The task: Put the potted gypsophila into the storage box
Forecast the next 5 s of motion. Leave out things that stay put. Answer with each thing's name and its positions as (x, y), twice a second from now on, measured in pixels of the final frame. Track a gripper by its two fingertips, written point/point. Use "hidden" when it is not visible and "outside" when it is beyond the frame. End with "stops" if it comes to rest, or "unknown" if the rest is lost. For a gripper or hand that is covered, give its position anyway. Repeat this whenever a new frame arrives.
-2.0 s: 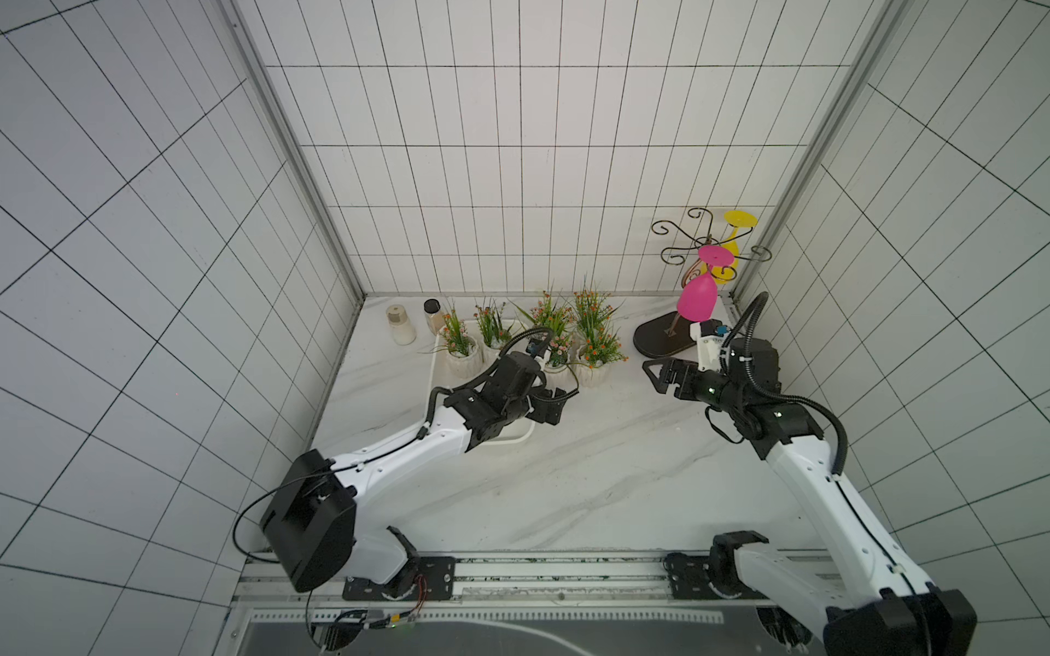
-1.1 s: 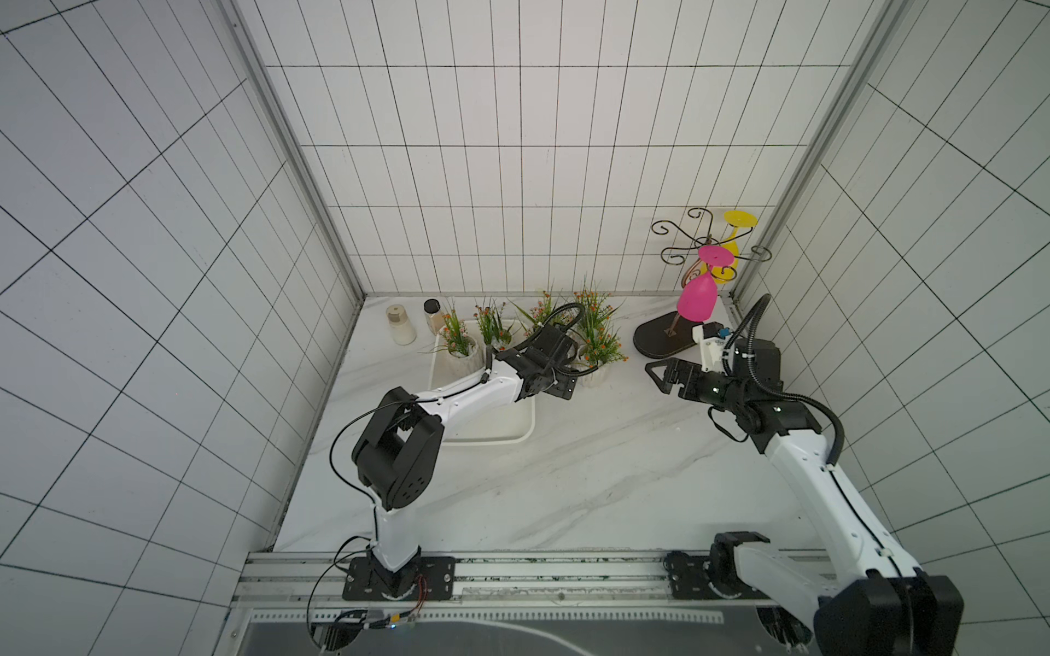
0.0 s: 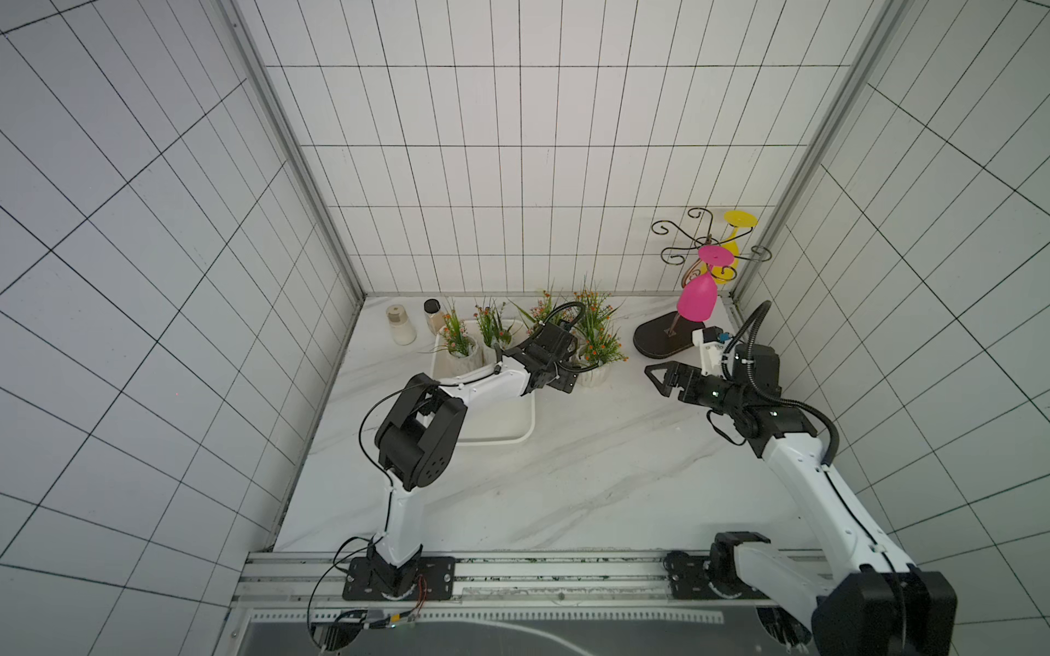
green potted plant in white pot: (559, 367) (559, 367) (559, 368) (559, 370) (559, 371) (559, 369) (559, 367) (540, 361) (507, 359) (474, 362) (465, 365)
robot's left gripper: (539, 360)/(571, 374) (537, 352)/(570, 365) (543, 353)/(573, 364) (544, 354)/(572, 365) (542, 368)/(570, 380) (546, 364)/(575, 379) (546, 359)/(575, 374) (526, 351)/(557, 365) (488, 353)/(520, 363) (453, 359)/(487, 364) (446, 371)/(479, 375)
robot's right gripper: (647, 369)/(674, 377) (646, 374)/(670, 381) (647, 376)/(671, 384) (647, 378)/(671, 386) (643, 388)/(665, 395) (641, 394)/(658, 398) (639, 396)/(650, 398) (627, 396)/(635, 398) (602, 398)/(609, 399) (590, 401)/(598, 403) (589, 400)/(597, 402)

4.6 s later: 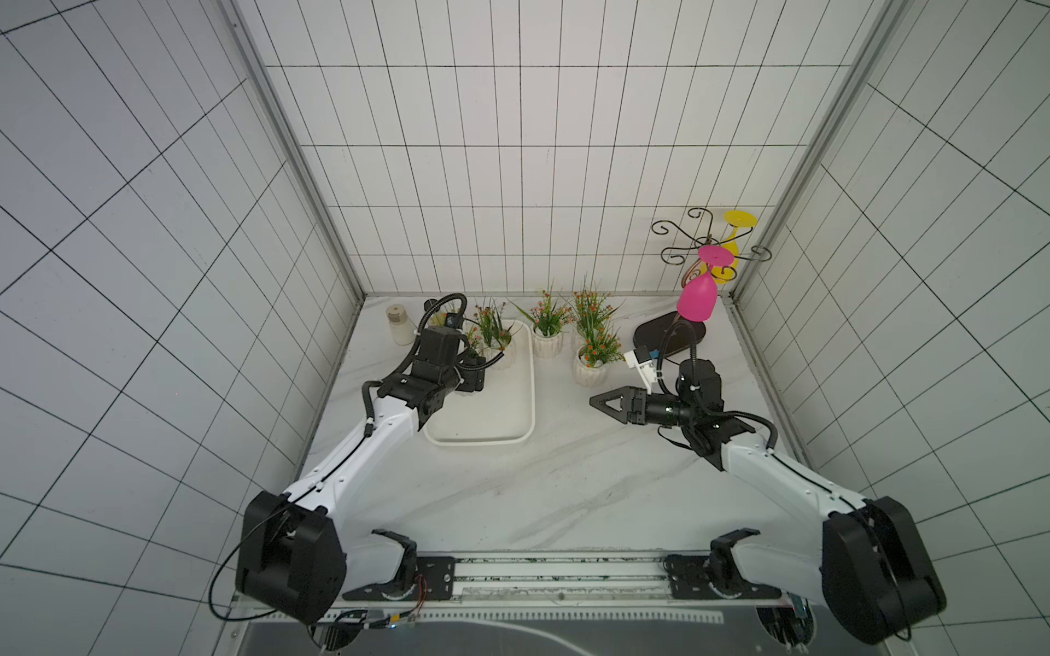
robot's left gripper: (447, 360)/(481, 365) (445, 373)/(479, 376) (442, 371)/(474, 372) (441, 372)/(473, 373) (442, 372)/(474, 373) (442, 371)/(474, 371) (438, 372)/(475, 372) (444, 376)/(482, 376) (465, 377)/(498, 383) (478, 381)/(508, 387) (481, 384)/(509, 389)
robot's right gripper: (590, 401)/(598, 403) (589, 400)/(597, 402) (588, 401)/(597, 402) (588, 401)/(597, 402) (588, 401)/(597, 401) (589, 401)/(597, 401) (600, 398)/(612, 397) (615, 406)/(640, 404) (618, 409)/(646, 404) (606, 396)/(638, 388) (590, 377)/(620, 365)

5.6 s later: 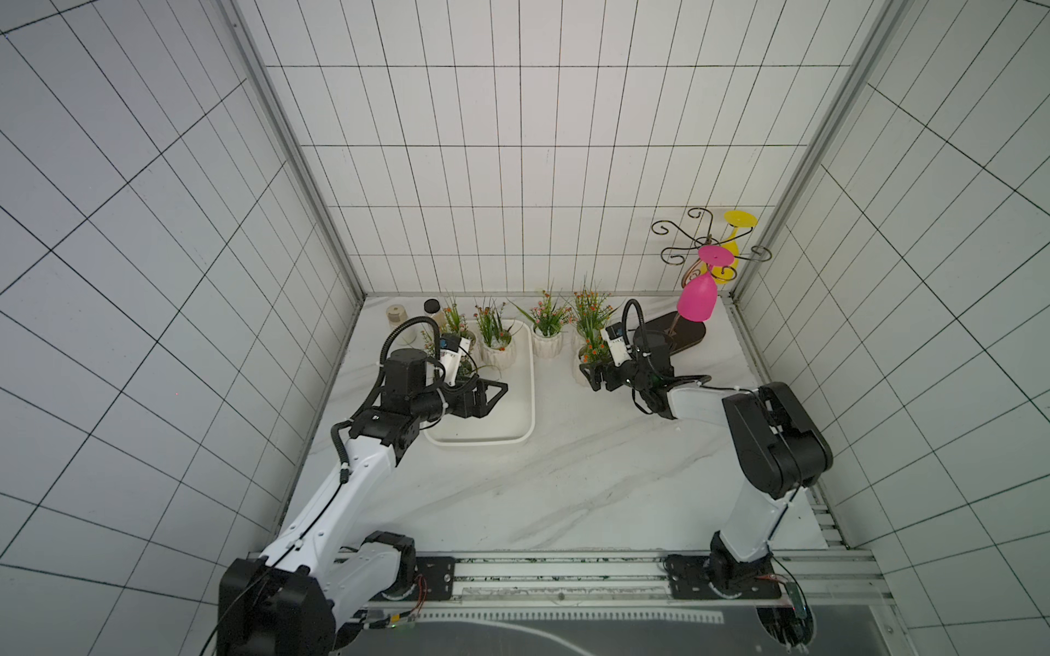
orange-flowered plant in white pot: (594, 358) (592, 358) (592, 358) (592, 357) (593, 355) (594, 353) (577, 365) (557, 376) (541, 374) (527, 368) (514, 364)
robot's left gripper: (479, 382)/(506, 387) (478, 383)/(505, 388) (476, 382)/(503, 386) (472, 383)/(499, 385) (472, 385)/(499, 386) (470, 384)/(497, 385) (461, 385)/(488, 382) (455, 385)/(480, 379) stops
robot's right gripper: (580, 367)/(609, 353) (574, 361)/(599, 346) (575, 360)/(599, 346) (575, 360)/(597, 346) (577, 346)/(600, 329) (578, 350)/(600, 331) (558, 370)/(577, 346) (538, 392)/(553, 367) (522, 383)/(537, 356) (512, 375)/(526, 349) (499, 370)/(513, 345)

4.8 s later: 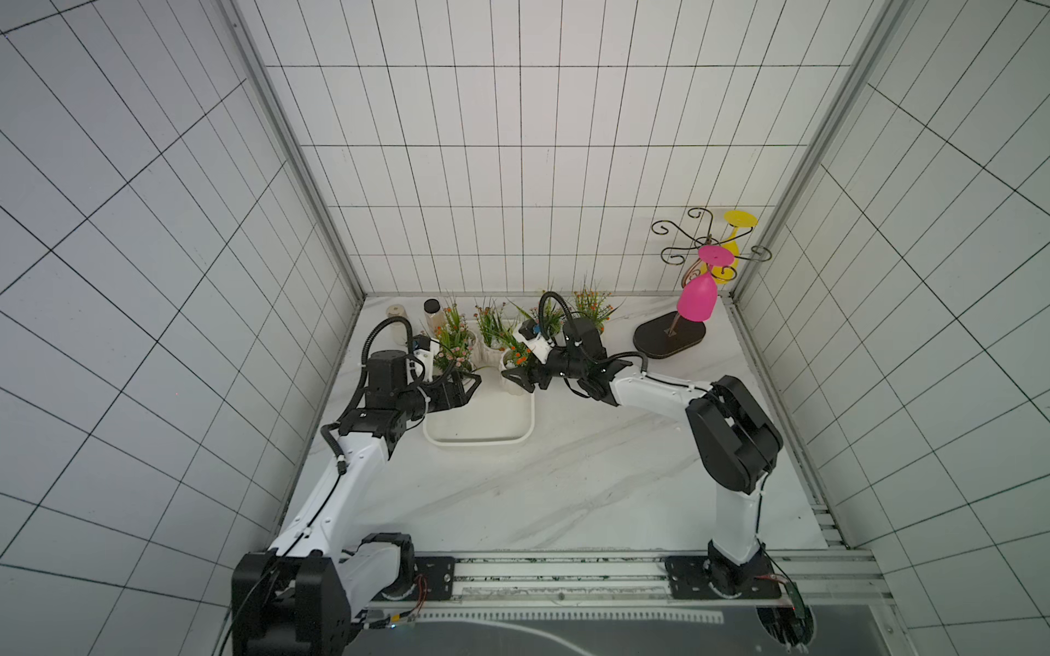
orange-flowered plant in white pot: (517, 364) (507, 362) (499, 366) stops
robot's left gripper: (454, 385)/(479, 379) (454, 385)/(479, 379) (454, 385)/(479, 379) (454, 385)/(479, 379) (454, 385)/(479, 379) (454, 385)/(479, 379) (456, 382)/(481, 378) (508, 384)/(543, 392) (537, 350)/(573, 355) (537, 335)/(571, 342) (534, 326)/(567, 332)
robot's right gripper: (503, 372)/(517, 347) (492, 368)/(506, 344) (484, 372)/(498, 348) (482, 373)/(496, 350) (477, 372)/(495, 343) (495, 353)/(518, 320) (535, 365)/(559, 340) (594, 340)/(623, 334) (626, 333)/(655, 333) (622, 337)/(650, 336) (619, 338)/(645, 336)

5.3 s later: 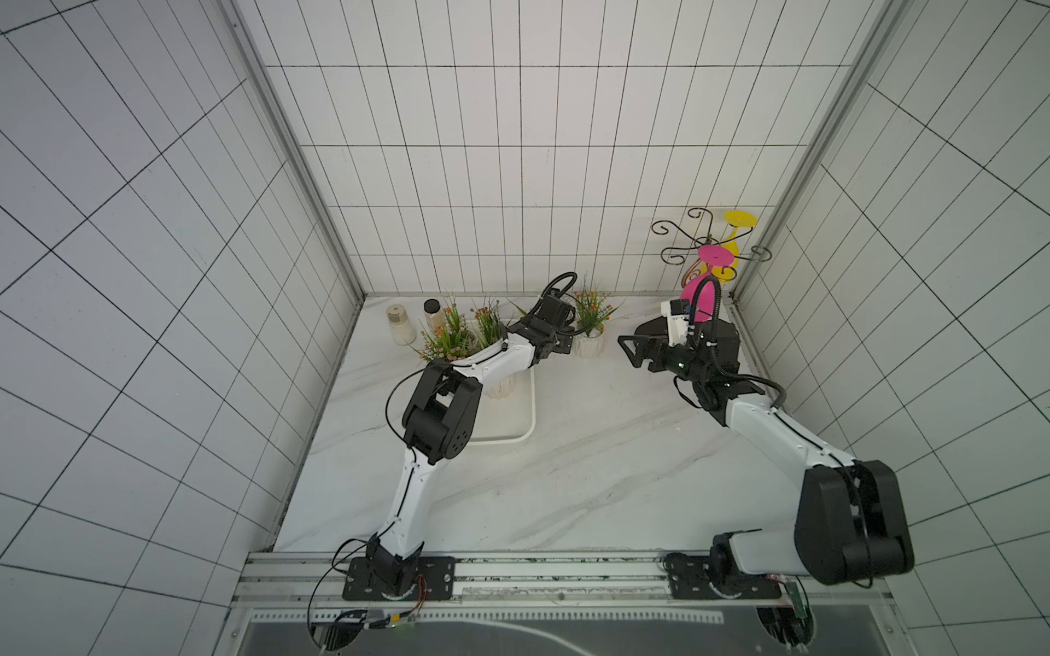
pink-flowered plant in white pot: (546, 328) (546, 328) (546, 328) (548, 331) (550, 337) (550, 341) (551, 340) (550, 344) (541, 360) (522, 380) (497, 396)
robot's left gripper: (533, 328)/(565, 335) (532, 325)/(563, 333) (538, 321)/(567, 330) (540, 323)/(568, 331) (541, 329)/(568, 338) (539, 333)/(568, 342) (540, 329)/(570, 339) (535, 328)/(566, 341) (528, 341)/(558, 358) (508, 359)/(538, 378) (480, 378)/(512, 394)
robot's right gripper: (620, 338)/(646, 336) (620, 340)/(645, 338) (619, 339)/(644, 338) (621, 341)/(646, 340) (621, 345)/(645, 343) (622, 352)/(647, 351) (623, 360)/(646, 356) (620, 375)/(640, 368) (610, 396)/(624, 379) (603, 405)/(614, 384) (602, 406)/(613, 385)

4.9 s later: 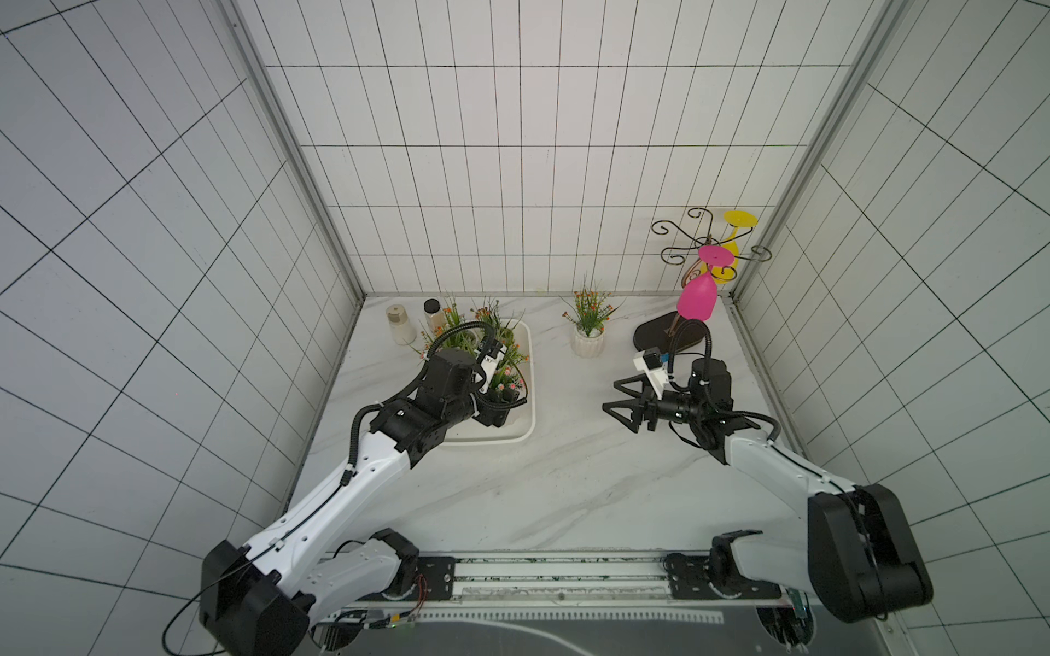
pink-flowered plant in white pot: (500, 395) (476, 398) (466, 399) stops
robot's left gripper: (484, 377)/(515, 394) (452, 384)/(486, 393) (442, 390)/(477, 395) (438, 392)/(473, 394) (442, 394)/(476, 394) (444, 398)/(477, 397) (445, 402)/(478, 402) (447, 401)/(480, 401) (449, 398)/(483, 398) (448, 410)/(486, 410) (444, 393)/(484, 393)

